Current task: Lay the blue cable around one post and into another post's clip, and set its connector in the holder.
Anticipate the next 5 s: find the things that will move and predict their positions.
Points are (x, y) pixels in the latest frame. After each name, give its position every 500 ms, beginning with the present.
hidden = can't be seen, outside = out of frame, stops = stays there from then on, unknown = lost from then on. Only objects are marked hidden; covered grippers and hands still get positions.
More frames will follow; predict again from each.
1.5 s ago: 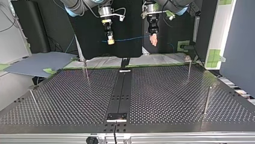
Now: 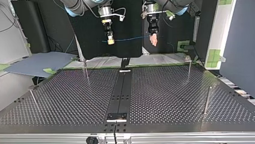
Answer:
blue cable: (143, 37) (143, 36) (143, 36) (143, 35) (143, 34) (145, 45) (149, 54) (163, 62) (175, 65) (185, 70) (189, 78)
robot's left gripper: (153, 39) (153, 38) (153, 38) (153, 38) (150, 39) (150, 51) (161, 60) (182, 68) (199, 70) (215, 76) (223, 88)
robot's right gripper: (111, 42) (111, 42) (111, 41) (113, 37) (112, 36) (111, 46) (105, 55) (112, 61) (121, 66) (127, 70) (131, 69)

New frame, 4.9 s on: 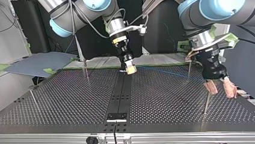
blue cable: (189, 78) (192, 82) (193, 86) (191, 90) (188, 93) (181, 94) (174, 93) (167, 91) (163, 84) (161, 74) (160, 63)
robot's left gripper: (219, 87) (231, 93) (242, 106) (245, 107) (226, 104) (220, 98) (216, 98) stops
robot's right gripper: (131, 69) (131, 71) (133, 74) (135, 79) (126, 82) (111, 80) (92, 79) (74, 75) (61, 65) (57, 50) (67, 40)

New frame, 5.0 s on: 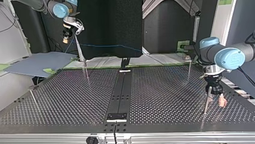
blue cable: (160, 63) (160, 66) (159, 68) (159, 71) (163, 68) (166, 66) (165, 68) stops
robot's left gripper: (215, 98) (216, 98) (217, 98) (217, 98) (216, 98) (216, 98) (216, 98) (215, 98) (211, 96) (214, 90) (226, 84)
robot's right gripper: (67, 40) (63, 50) (63, 51) (59, 51) (70, 53) (73, 55) (70, 55) (67, 55) stops

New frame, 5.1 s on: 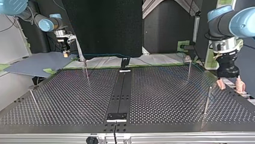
robot's left gripper: (229, 83) (245, 88) (241, 97) (238, 93) (230, 84) (225, 77) (225, 77) (226, 76) (226, 76) (221, 76) (191, 70)

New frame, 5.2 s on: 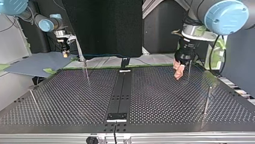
blue cable: (163, 69) (163, 69) (163, 69) (163, 69) (163, 70) (163, 70) (163, 70) (162, 71) stops
robot's left gripper: (178, 67) (163, 56) (152, 47) (134, 49) (120, 44) (104, 40) (87, 35) (82, 36) (93, 50) (93, 48) (97, 51)

